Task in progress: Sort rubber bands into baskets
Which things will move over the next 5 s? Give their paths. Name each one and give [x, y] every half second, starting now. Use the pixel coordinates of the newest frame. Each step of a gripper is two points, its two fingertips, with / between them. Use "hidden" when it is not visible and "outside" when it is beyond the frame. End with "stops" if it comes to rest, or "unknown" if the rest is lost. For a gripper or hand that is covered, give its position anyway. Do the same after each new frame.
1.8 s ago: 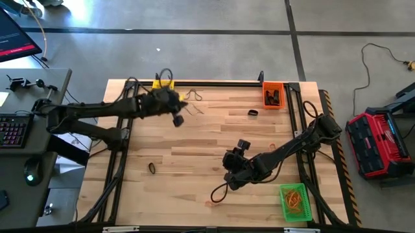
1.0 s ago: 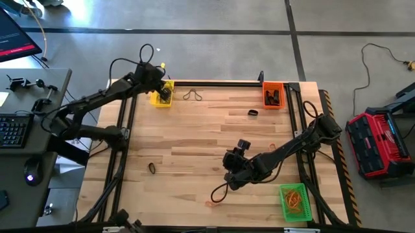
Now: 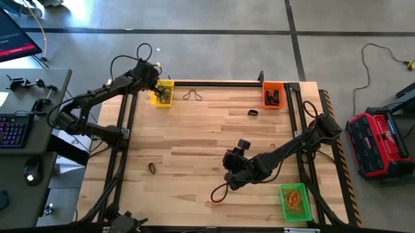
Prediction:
robot's left gripper: [155, 81]/[155, 81] [156, 80]/[156, 80] [155, 77]/[155, 77] [159, 86]/[159, 86] [168, 95]/[168, 95] [170, 94]/[172, 97] [178, 99]/[179, 99] [183, 113]/[183, 113] [184, 117]/[184, 118] stops
robot's right gripper: [225, 156]/[227, 150] [225, 156]/[228, 150] [225, 156]/[228, 150] [225, 156]/[228, 150] [226, 155]/[228, 149] [226, 154]/[228, 148] [221, 145]/[221, 143] [243, 126]/[243, 124] [245, 115]/[246, 108] [251, 118]/[252, 112] [248, 112]/[248, 111]

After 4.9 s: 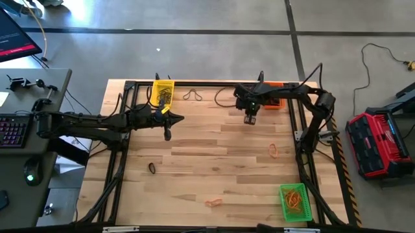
robot's right gripper: [250, 114]/[250, 113] [248, 102]/[248, 102] [268, 85]/[268, 85] [273, 94]/[273, 94] [272, 96]/[276, 94] [269, 94]/[270, 94] [263, 128]/[264, 127] [267, 151]/[270, 149] [269, 154]/[273, 150] [272, 159]/[273, 159] [272, 172]/[272, 172]

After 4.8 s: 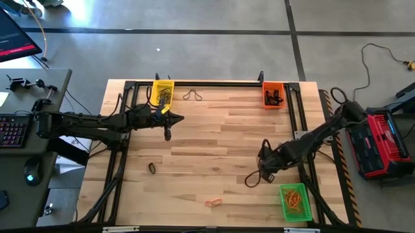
robot's left gripper: [184, 118]/[184, 118] [184, 118]/[184, 118] [184, 118]/[184, 118] [184, 118]/[184, 118] [184, 118]/[184, 118] [185, 126]/[185, 126] [180, 145]/[180, 145] [163, 166]/[162, 167] [158, 171]/[156, 177] [152, 169]/[149, 176] [159, 170]/[159, 170]
robot's right gripper: [270, 166]/[270, 166] [284, 185]/[284, 185] [297, 193]/[297, 193] [295, 193]/[295, 193] [295, 201]/[296, 201] [286, 200]/[286, 199] [258, 174]/[258, 174] [240, 157]/[240, 157] stops

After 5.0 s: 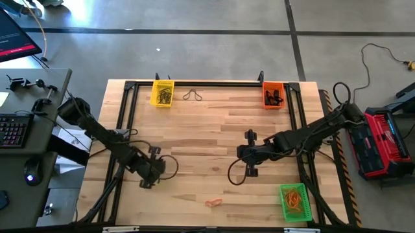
wide black rubber band: hidden hidden hidden [217, 148] [221, 149] [223, 148] [223, 145] [228, 131] hidden hidden hidden
robot's left gripper: [159, 170]/[159, 170] [187, 166]/[187, 166] [206, 144]/[206, 144] [217, 146]/[217, 146] [224, 148]/[224, 148] [223, 150]/[223, 153] [222, 148]/[222, 156] [207, 137]/[207, 145] [198, 135]/[199, 142] stops
robot's right gripper: [238, 156]/[238, 156] [229, 156]/[229, 156] [223, 153]/[224, 147] [221, 149]/[223, 141] [221, 149]/[222, 145] [222, 147]/[222, 147] [222, 144]/[222, 144] [226, 131]/[226, 131] [259, 99]/[259, 99] [273, 93]/[273, 93] [275, 96]/[275, 96]

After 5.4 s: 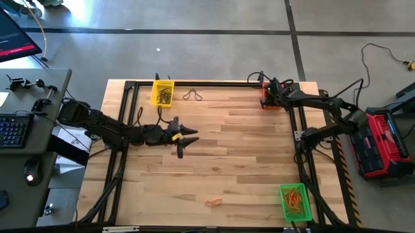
thin black rubber band: [193, 95] [193, 95] [193, 95] [193, 95] [193, 95] [193, 95] [193, 95] [193, 95] [193, 92] [189, 85] [176, 81]
robot's left gripper: [198, 132]/[199, 138] [200, 124]/[201, 126] [194, 107]/[194, 107] [193, 99]/[193, 99] [192, 94]/[192, 94] [191, 87]/[193, 90] [189, 88]/[192, 91] [189, 90]/[191, 93] [192, 88]/[192, 88] [192, 78]/[192, 78] [170, 71]/[170, 71]
robot's right gripper: [273, 98]/[277, 98] [269, 94]/[274, 92] [253, 97]/[254, 97] [241, 107]/[241, 107] [239, 115]/[239, 115] [239, 116]/[239, 116] [237, 118]/[237, 118] stops

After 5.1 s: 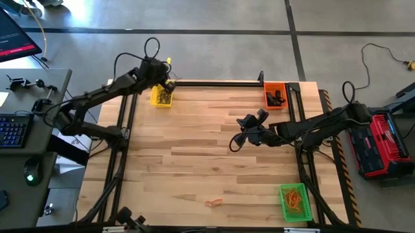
thin black rubber band: [173, 80] [165, 90] [165, 93] hidden hidden hidden hidden [165, 95] stops
orange rubber band: [213, 203] [213, 203] [213, 203] [213, 203] [213, 203] [213, 203] [213, 203] [213, 203] [219, 200] [226, 197] hidden
robot's left gripper: [168, 73]/[168, 73] [160, 84]/[160, 84] [158, 87]/[158, 87] [165, 92]/[168, 94] [183, 103]/[185, 107] [191, 126]/[192, 130] [192, 144]/[191, 148] [192, 148]/[191, 152] [191, 147]/[191, 152] [191, 151]/[190, 156] [190, 153]/[189, 158]
robot's right gripper: [237, 120]/[237, 120] [236, 120]/[236, 120] [236, 121]/[236, 121] [231, 130]/[232, 129] [227, 148]/[229, 141] [219, 170]/[220, 162] [220, 195]/[219, 187] [220, 201]/[219, 194] [220, 200]/[219, 197] [231, 195]/[231, 195] [263, 194]/[263, 194]

